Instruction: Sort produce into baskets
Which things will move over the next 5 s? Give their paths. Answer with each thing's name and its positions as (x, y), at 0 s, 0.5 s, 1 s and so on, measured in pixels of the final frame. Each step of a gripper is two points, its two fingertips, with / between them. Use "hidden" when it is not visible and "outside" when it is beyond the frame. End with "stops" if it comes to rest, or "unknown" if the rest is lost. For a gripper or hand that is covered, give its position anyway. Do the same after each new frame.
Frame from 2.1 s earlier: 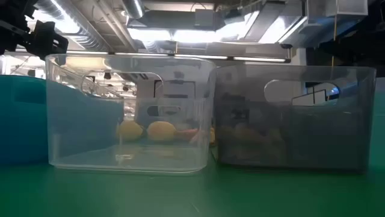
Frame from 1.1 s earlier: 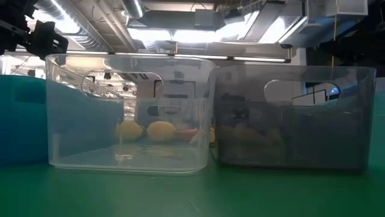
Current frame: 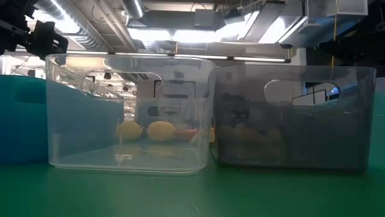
robot's left gripper: (49, 27)/(5, 3) (49, 27)/(5, 3) (49, 27)/(5, 3) (50, 27)/(7, 4) (52, 21)/outside outside outside outside outside outside outside
robot's right gripper: (335, 47)/(317, 50) (335, 47)/(317, 50) (335, 47)/(317, 50) (335, 47)/(317, 50) (341, 24)/(319, 47) (319, 29)/(312, 52) (319, 6)/(315, 26) (316, 15)/(316, 32) outside/(326, 6) outside (292, 4)/(295, 20)

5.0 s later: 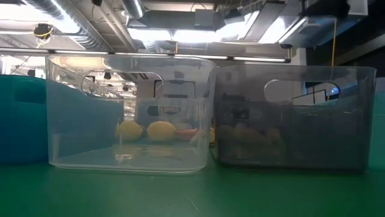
white garlic bulb: (274, 138) (274, 138) (274, 138) (274, 138) (273, 138) (271, 138) (269, 136) (263, 128) (244, 103) (215, 70) (187, 37)
robot's left gripper: outside (132, 30)/(138, 15) (128, 36)/(135, 23) (128, 41)/(136, 29) (131, 47)/(138, 36) stops
robot's right gripper: (292, 4)/(295, 20) (285, 85)/(298, 87) (264, 99)/(278, 102) (267, 128)/(282, 132) (264, 133)/(279, 137) (269, 146)/(280, 146) (272, 145)/(276, 145) (270, 140)/(272, 140) (249, 107)/(249, 107) (239, 59)/(239, 60) (188, 16)/(188, 18)

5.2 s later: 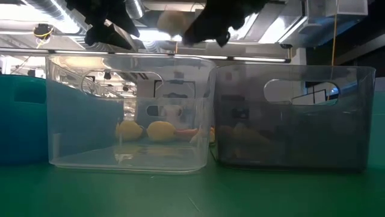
white garlic bulb: (175, 24) (169, 76) (166, 120) (168, 131) stops
white garlic bulb: (251, 136) (251, 136) (251, 136) (251, 136) (251, 136) (251, 136) (251, 136) (251, 136) (252, 136) (252, 134) (249, 119)
robot's left gripper: (131, 48)/(138, 37) (131, 48)/(138, 37) (131, 48)/(138, 37) (131, 48)/(138, 38) (129, 50)/(136, 40) (129, 50)/(137, 40) (129, 51)/(137, 41) (132, 59)/(140, 51) stops
robot's right gripper: (177, 44)/(178, 45) (172, 90)/(172, 91) (174, 91)/(175, 94) (188, 60)/(191, 61) (238, 80)/(238, 81) (251, 111)/(254, 111) (249, 121)/(256, 121) (248, 139)/(254, 137) (251, 145)/(255, 143) (253, 144)/(254, 143) (252, 132)/(253, 132)

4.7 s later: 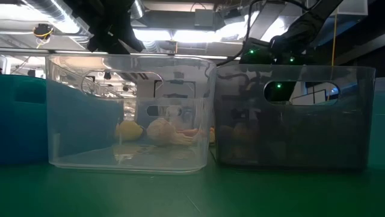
white garlic bulb: (253, 134) (247, 109) (241, 81) (220, 42) (210, 10) (190, 7) (179, 28) (171, 53) (158, 69) (146, 76) (146, 77)
robot's right gripper: (254, 143)/(255, 143) (249, 120)/(250, 120) (227, 87)/(228, 88) (212, 52)/(212, 54) (204, 9)/(203, 13) (182, 20)/(182, 24) (165, 53)/(165, 56) (167, 65)/(167, 68) (158, 88)/(158, 90) (151, 91)/(151, 93) (151, 94)/(149, 95)

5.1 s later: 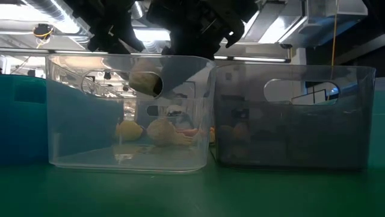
white garlic bulb: (146, 77) (144, 75) (141, 78) (138, 86) (136, 94) (134, 104) (131, 120) (128, 135) stops
robot's right gripper: (151, 94)/(150, 95) (149, 91)/(147, 92) (144, 101)/(141, 102) (148, 110)/(144, 111) (145, 115)/(142, 116) (146, 115)/(142, 116) (147, 116)/(140, 118) (180, 76)/(174, 78) (214, 80)/(212, 83) (211, 114)/(209, 115) (208, 110)/(203, 114)

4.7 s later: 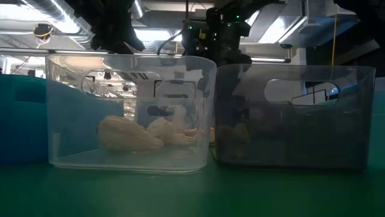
dark gray translucent basket: (294, 118) (294, 118) (294, 118) (294, 118) (295, 118) (292, 109) (288, 101) (286, 97) (290, 110) (292, 118) (292, 118)
robot's left gripper: (134, 57)/(141, 50) (131, 51)/(139, 45) (107, 36)/(112, 26) (95, 44)/(99, 31) stops
robot's right gripper: (211, 112)/(207, 114) (201, 108)/(197, 113) (192, 109)/(189, 111) (197, 127)/(194, 130) (203, 135)/(199, 139) (205, 140)/(203, 141) (207, 140)/(205, 141) (210, 139)/(208, 142) (201, 117)/(198, 122) (203, 127)/(200, 131) (205, 131)/(203, 136)

